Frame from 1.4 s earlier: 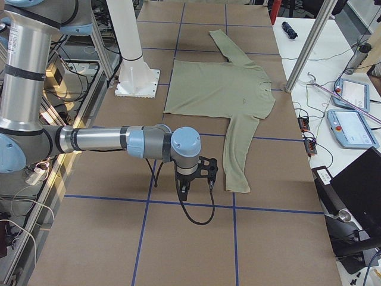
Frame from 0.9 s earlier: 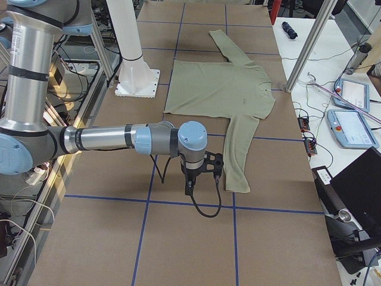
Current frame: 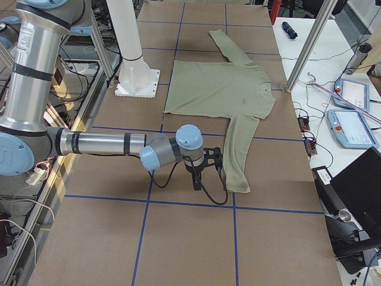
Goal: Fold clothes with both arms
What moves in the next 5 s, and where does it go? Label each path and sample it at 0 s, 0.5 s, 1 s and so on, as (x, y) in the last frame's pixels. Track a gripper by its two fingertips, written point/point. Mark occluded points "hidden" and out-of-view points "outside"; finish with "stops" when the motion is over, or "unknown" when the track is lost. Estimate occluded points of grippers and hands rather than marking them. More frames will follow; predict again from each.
olive green long-sleeve shirt: (225, 98) (225, 98) (225, 98) (225, 98) (225, 98) (225, 98) (224, 95) (224, 92) (223, 89) (222, 87) (221, 86)
robot's right gripper: (198, 168)/(199, 187) (204, 176)/(206, 194) (224, 178)/(226, 195) (230, 176)/(233, 193) (228, 180)/(231, 196) (230, 180)/(232, 189) (234, 167)/(234, 168) (236, 125)/(236, 125) (239, 83)/(239, 84) (233, 57)/(233, 57) (230, 58)/(230, 58)

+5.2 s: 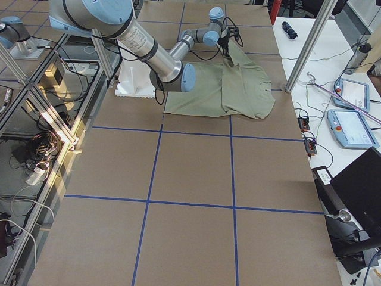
robot's left gripper: outside outside (227, 2)/(224, 7) (221, 14)/(221, 19) (218, 22)/(219, 27) (216, 28)/(217, 33) (215, 29)/(216, 34) (215, 31)/(216, 34) (216, 32)/(217, 33) (216, 33)/(216, 33) (223, 36)/(223, 36)
robot's right gripper: (228, 56)/(228, 57) (225, 50)/(225, 57) (229, 56)/(228, 65) (229, 84)/(229, 94) (229, 108)/(231, 120) (226, 120)/(229, 133) (224, 120)/(226, 134) (224, 119)/(226, 133) (224, 118)/(226, 132) (223, 119)/(225, 133) (220, 125)/(222, 140)

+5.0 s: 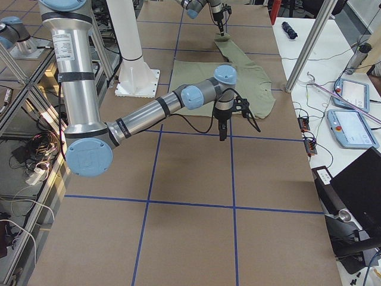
robot's left gripper: (223, 36)/(223, 36) (235, 42)/(235, 42) (235, 59)/(235, 59) (225, 80)/(226, 80) (215, 93)/(216, 94) (217, 88)/(220, 91) (218, 73)/(219, 76) (210, 51)/(209, 54) (208, 45)/(206, 49) (207, 43)/(205, 46) (207, 42)/(204, 45)
robot's right gripper: (220, 126)/(222, 140) (211, 140)/(212, 156) (204, 148)/(205, 165) (204, 149)/(204, 166) (205, 150)/(206, 167) (206, 146)/(206, 163) (203, 141)/(202, 158) (192, 132)/(189, 147) (182, 114)/(178, 126) (179, 100)/(176, 111) (176, 101)/(172, 112)

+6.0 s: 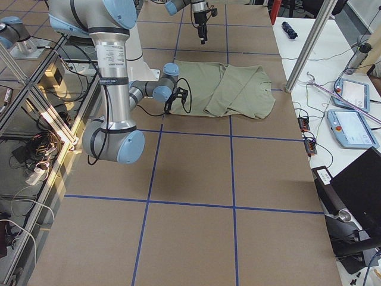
robot's left gripper: (206, 42)/(203, 45) (206, 42)/(203, 45) (200, 46)/(199, 50) (187, 53)/(186, 59) (182, 56)/(181, 62) (178, 59)/(178, 64) (176, 61)/(176, 65) (177, 61)/(177, 65) (177, 62)/(177, 65) (177, 62)/(177, 62) (175, 55)/(175, 55)
robot's right gripper: (169, 110)/(168, 114) (168, 110)/(168, 110) (170, 103)/(170, 103) (172, 98)/(171, 99) (172, 97)/(172, 98) (173, 96)/(173, 97) (173, 96)/(173, 96) (173, 96)/(173, 97) (173, 96)/(173, 97) (174, 96)/(174, 96) (171, 93)/(171, 93)

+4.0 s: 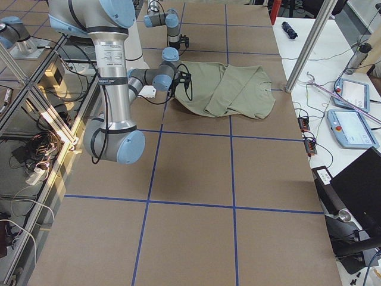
olive green long-sleeve shirt: (221, 89) (217, 88) (213, 87) (210, 87) (211, 88) (212, 90) (214, 90) (215, 90) (217, 89) stops
robot's left gripper: (177, 62)/(177, 65) (177, 62)/(177, 62) (175, 54)/(175, 55) (163, 44)/(163, 44) (159, 41)/(159, 41) (186, 43)/(186, 43) (211, 50)/(211, 50) (229, 54)/(229, 54) (235, 56)/(235, 57) (237, 59)/(237, 59) (237, 60)/(237, 60)
robot's right gripper: (173, 96)/(173, 97) (174, 96)/(174, 96) (171, 93)/(171, 93) (154, 85)/(154, 85) (157, 83)/(157, 83) (186, 89)/(186, 89) (209, 97)/(209, 97) (219, 102)/(219, 102) (227, 103)/(226, 104) (233, 106)/(233, 106) (234, 108)/(234, 108)

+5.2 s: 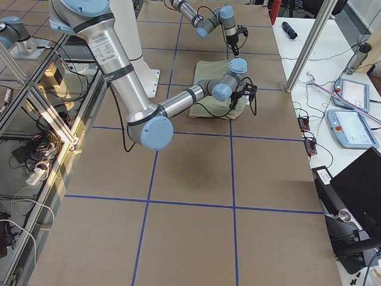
olive green long-sleeve shirt: (218, 89) (218, 91) (218, 91) (218, 92) (218, 92) (216, 93) (214, 94) (205, 96) (195, 99) (187, 101) (187, 101)
robot's left gripper: (237, 60)/(237, 60) (237, 59)/(238, 61) (236, 56)/(239, 61) (236, 55)/(238, 60) (236, 54)/(238, 59) (236, 54)/(238, 59) (236, 54)/(238, 59) (236, 54)/(238, 58) (234, 54)/(236, 58) (216, 60)/(217, 64) (196, 68)/(199, 73)
robot's right gripper: (234, 108)/(234, 108) (235, 105)/(233, 111) (230, 99)/(226, 111) (205, 101)/(200, 112) (199, 108)/(194, 118) (196, 111)/(194, 115) (187, 111)/(187, 112) (156, 107)/(155, 108) (143, 98)/(139, 106) (166, 88)/(159, 99) (179, 82)/(172, 94)

